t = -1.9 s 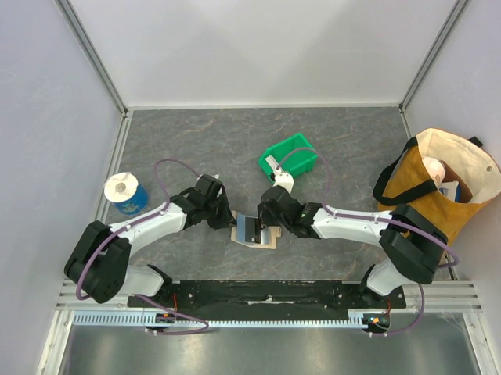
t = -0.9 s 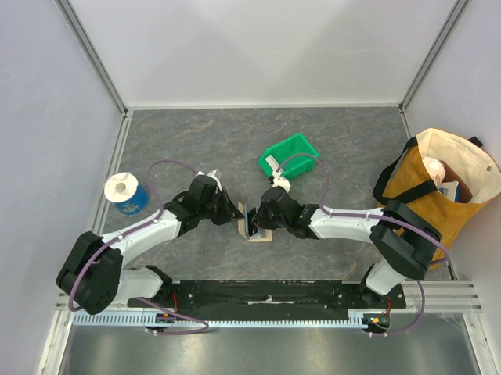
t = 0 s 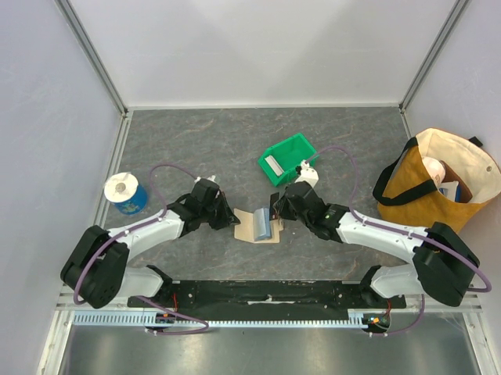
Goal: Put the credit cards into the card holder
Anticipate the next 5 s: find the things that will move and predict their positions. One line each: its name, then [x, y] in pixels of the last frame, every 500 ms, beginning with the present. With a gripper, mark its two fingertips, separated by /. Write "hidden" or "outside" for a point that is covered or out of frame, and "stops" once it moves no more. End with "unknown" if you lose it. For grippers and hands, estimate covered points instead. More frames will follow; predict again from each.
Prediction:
black credit card: [274, 206] [276, 213] [281, 220] [283, 220] [275, 220] [255, 218] [262, 220] [265, 225] [264, 222] [263, 224] [259, 226]
robot's right gripper: [275, 205]/[275, 205] [277, 211]/[277, 211] [283, 217]/[283, 217] [285, 216]/[285, 216] [278, 218]/[278, 218] [253, 213]/[253, 213] [262, 211]/[262, 211] [266, 224]/[266, 224] [264, 220]/[264, 220] [267, 226]/[267, 226] [259, 226]/[259, 226]

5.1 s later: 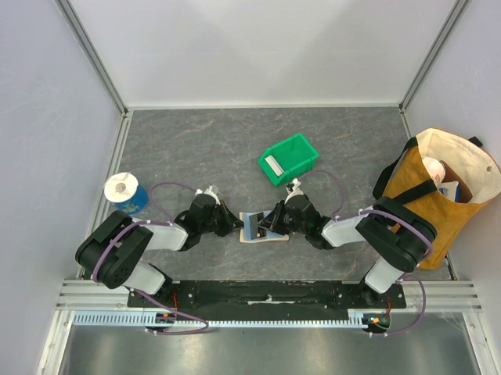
beige card holder with blue sleeves: [265, 227] [265, 227] [266, 227] [265, 224] [261, 214] stops
black credit card: [258, 226] [259, 226] [254, 225] [252, 223] [249, 213] stops
robot's left gripper: [245, 225]/[245, 225] [246, 225]/[246, 225] [247, 225]/[247, 225] [247, 223]/[247, 223] [241, 210]/[241, 210] stops
robot's right gripper: [258, 225]/[258, 225] [258, 223]/[269, 224] [257, 225]/[261, 226] [260, 201]/[272, 201] [270, 146]/[286, 145] [266, 163]/[281, 161] [264, 165]/[277, 163] [265, 167]/[276, 166] [267, 167]/[274, 166] stops

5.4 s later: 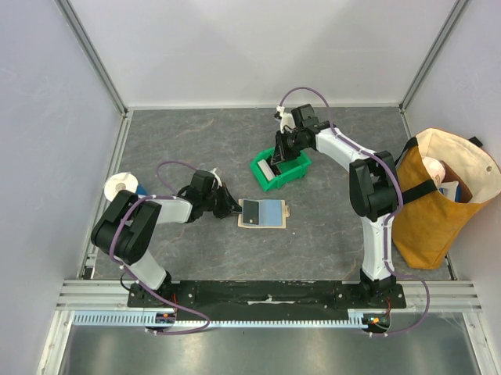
black credit card: [274, 166] [273, 167] [272, 167] [272, 167] [274, 165] [283, 162] [286, 190] [279, 211] [276, 212] [268, 211] [259, 205]
robot's right gripper: [272, 163]/[272, 163] [274, 164]/[274, 164] [273, 163]/[273, 163] [274, 166]/[274, 166] [275, 167]/[275, 167] [283, 148]/[283, 148] [288, 189]/[288, 189] [281, 209]/[281, 209] [282, 210]/[282, 210] [269, 210]/[269, 210] [245, 211]/[245, 211]

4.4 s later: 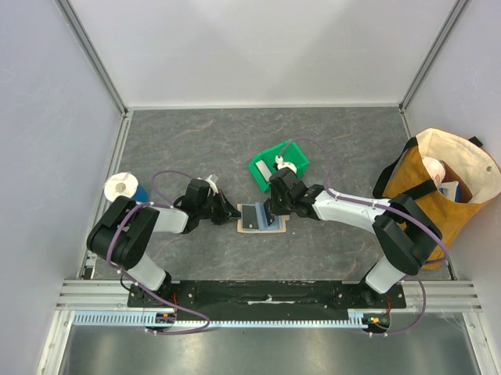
black credit card: [269, 212] [260, 206] [255, 206] [263, 215] [263, 215] [261, 216] [257, 217] [255, 217] [252, 217] stops
robot's right gripper: [271, 209]/[271, 209] [247, 211]/[247, 211] [259, 203]/[259, 203] [268, 215]/[268, 215] [265, 213]/[265, 213] [265, 216]/[265, 216] [259, 216]/[259, 216] [258, 218]/[266, 219] [254, 219]/[259, 220] [252, 219]/[259, 219] [262, 182]/[275, 180]

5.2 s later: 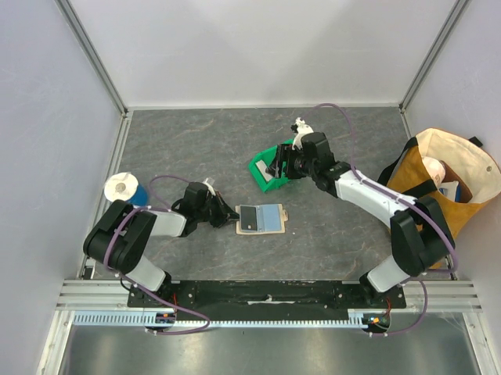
green plastic bin: [279, 166] [279, 166] [279, 166] [279, 166] [277, 166] [274, 168] [269, 170] [263, 173] [258, 176] [250, 180] [248, 178]
black credit card: hidden hidden hidden hidden hidden hidden [264, 170] [260, 171] [251, 175] [242, 179] [251, 169]
robot's right gripper: [267, 170]/[282, 170] [263, 163]/[278, 161] [258, 166]/[273, 164] [255, 172]/[268, 170] [257, 171]/[265, 170] [260, 171]/[262, 170] [264, 168]/[264, 168] [262, 168]/[262, 168] [253, 171]/[253, 171] [241, 175]/[241, 175] [251, 162]/[251, 162]

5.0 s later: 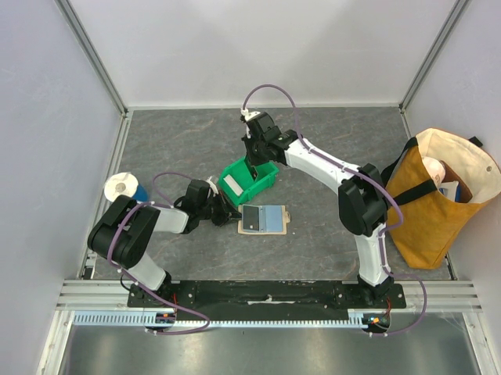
beige card holder with blue sleeves: [263, 220] [263, 220] [262, 220] [259, 224] [255, 228] [252, 232] stops
black credit card: [250, 219] [250, 219] [249, 219] [246, 223] [243, 227] [240, 231] stops
black credit card: [251, 169] [253, 173] [253, 173] [258, 171] [264, 180] [273, 223] [270, 226] [253, 228] [239, 230] [261, 228] [272, 229]
robot's left gripper: [243, 217]/[243, 217] [243, 217]/[243, 217] [242, 217]/[242, 217] [240, 220]/[240, 220] [236, 226]/[236, 226] [232, 231]/[232, 231] stops
robot's right gripper: [250, 162]/[250, 162] [253, 172]/[253, 172] [254, 176]/[254, 176] [252, 165]/[252, 165] [264, 175]/[264, 175] [272, 223]/[272, 223] [270, 225]/[270, 225] [256, 227]/[256, 227] [233, 230]/[233, 230] [260, 216]/[260, 216] [271, 226]/[271, 226]

